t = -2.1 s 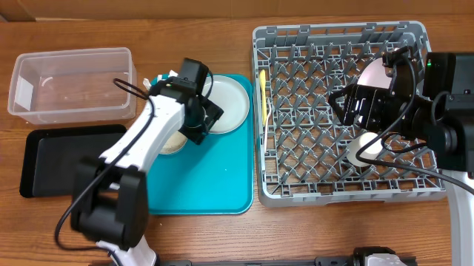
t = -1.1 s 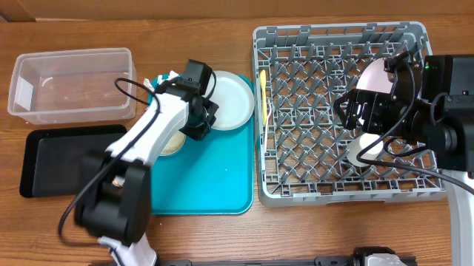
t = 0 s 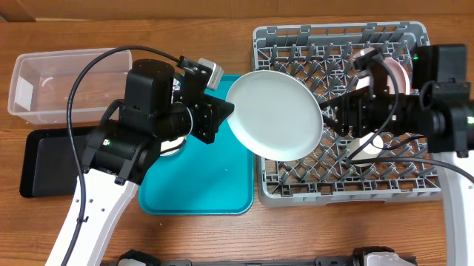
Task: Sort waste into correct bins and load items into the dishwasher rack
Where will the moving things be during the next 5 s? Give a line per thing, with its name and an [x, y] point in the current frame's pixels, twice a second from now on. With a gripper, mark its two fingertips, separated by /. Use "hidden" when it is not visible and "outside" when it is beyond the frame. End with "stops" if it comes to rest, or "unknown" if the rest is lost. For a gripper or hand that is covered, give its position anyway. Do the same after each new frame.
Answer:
white plate: [274, 115] [272, 120] [252, 106] [277, 108] [299, 101] [367, 81] [368, 84] [365, 92] [361, 98] stops
robot's left gripper: [232, 106]/[232, 106] [225, 113]/[225, 113] [206, 104]/[206, 104] [232, 102]/[232, 102] [207, 100]/[241, 112] [197, 99]/[234, 112] [196, 101]/[234, 114] [195, 106]/[233, 118] [190, 109]/[231, 122] [171, 134]/[210, 132] [170, 135]/[200, 134]
robot's right gripper: [312, 112]/[327, 105] [318, 104]/[339, 99] [318, 113]/[337, 105] [303, 114]/[313, 106] [331, 101]/[333, 100] [393, 87]/[396, 87] [387, 84]/[390, 84] [365, 90]/[386, 90] [352, 77]/[399, 81] [319, 111]/[355, 107] [322, 113]/[340, 112]

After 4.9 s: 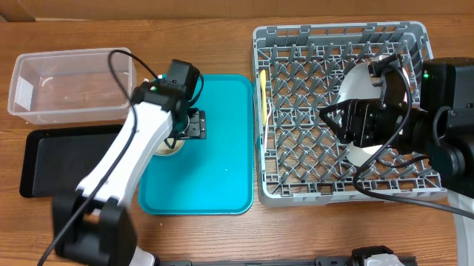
small white bowl: [167, 136] [163, 140] [159, 143] [150, 145] [96, 145] [89, 151] [79, 149] [76, 147] [74, 145] [74, 146] [69, 146]
white rice: [167, 139] [163, 142] [159, 146] [150, 148] [92, 150] [87, 160] [84, 172] stops
robot's left gripper: [166, 133]/[197, 132] [183, 138]/[199, 138] [189, 140]/[189, 140] [169, 139]/[169, 139] [111, 127]/[111, 127] [96, 139]/[96, 139] [85, 147]/[85, 147] [86, 144]/[86, 144] [85, 144]/[85, 144] [82, 145]/[82, 145] [73, 144]/[73, 144]

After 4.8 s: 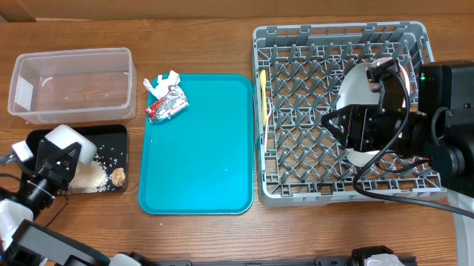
small white bowl: [71, 146] [66, 148] [66, 149] [66, 150] [87, 132] [165, 87] [244, 64] [280, 72] [288, 80] [285, 87] [281, 92]
robot's left gripper: [78, 144]/[78, 144] [73, 146]/[73, 146] [73, 146]/[73, 146] [73, 147]/[73, 147] [81, 139]/[81, 139] [178, 103]/[178, 103] [262, 78]/[262, 78] [286, 89]/[286, 89] [296, 90]/[296, 90] [287, 88]/[289, 90] [266, 84]/[272, 92]
robot's right gripper: [323, 121]/[339, 120] [323, 122]/[339, 121] [323, 122]/[339, 122] [323, 122]/[339, 122] [323, 121]/[339, 120] [328, 119]/[344, 117] [346, 103]/[365, 106] [348, 107]/[368, 109] [345, 110]/[365, 113] [346, 113]/[366, 117] [346, 113]/[366, 117]

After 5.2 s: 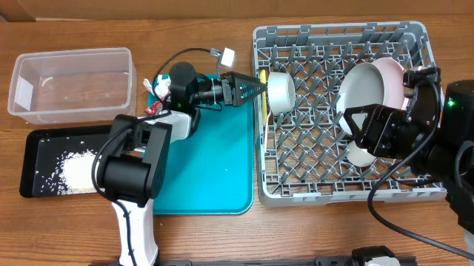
red and silver foil wrapper: [167, 104] [167, 104] [167, 104] hidden [182, 102] [149, 67] [111, 85] hidden hidden [112, 81] hidden
robot's left gripper: [260, 82]/[266, 87] [214, 85]/[238, 77] [130, 103]/[173, 98] [152, 102]/[187, 100] [174, 117]/[174, 117] [118, 71]/[118, 71] [101, 76]/[131, 70] [157, 85]/[185, 87] [167, 93]/[177, 93] [170, 84]/[170, 84] [159, 94]/[177, 93]
robot's right gripper: [346, 113]/[366, 117] [345, 113]/[367, 118] [343, 112]/[369, 118] [340, 120]/[370, 127] [340, 121]/[370, 127] [341, 122]/[371, 129] [342, 122]/[372, 129] [338, 121]/[369, 129] [338, 122]/[369, 130] [338, 124]/[369, 132] [338, 127]/[369, 135]

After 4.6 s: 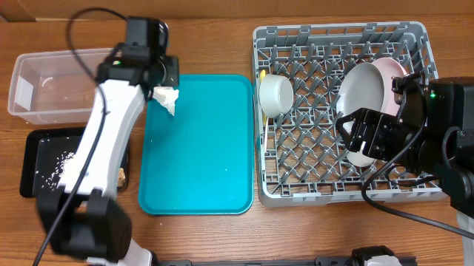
red and silver foil wrapper: hidden hidden [112, 81] [112, 81] [112, 81] [113, 80] hidden [97, 78] hidden [97, 78] [97, 78]
crumpled white napkin: [163, 93] hidden hidden hidden [161, 95] hidden hidden hidden [78, 93] stops
robot's left gripper: [165, 71]/[165, 71] [160, 103]/[178, 101] [163, 103]/[171, 101] [170, 109]/[171, 109] [138, 71]/[138, 71] [93, 87]/[116, 77] [134, 82]/[179, 87] [152, 91]/[200, 106] [161, 88]/[206, 100] [172, 87]/[214, 97] [180, 91]/[219, 99]
robot's right gripper: [338, 124]/[369, 132] [337, 127]/[369, 135] [337, 128]/[369, 136] [337, 129]/[369, 137] [337, 130]/[369, 138] [336, 129]/[370, 138] [347, 124]/[389, 128] [346, 134]/[388, 139] [341, 111]/[392, 86] [309, 167]/[345, 142] [304, 171]/[339, 149]

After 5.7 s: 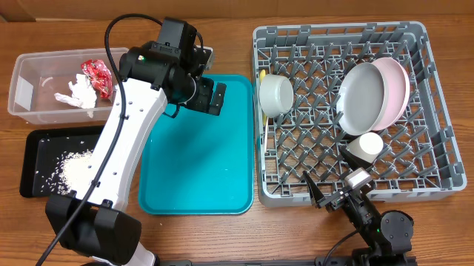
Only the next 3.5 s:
robot's left gripper: [185, 96]/[221, 103] [171, 93]/[209, 102] [122, 89]/[170, 93] [90, 157]/[139, 151] [113, 156]/[154, 151] stops

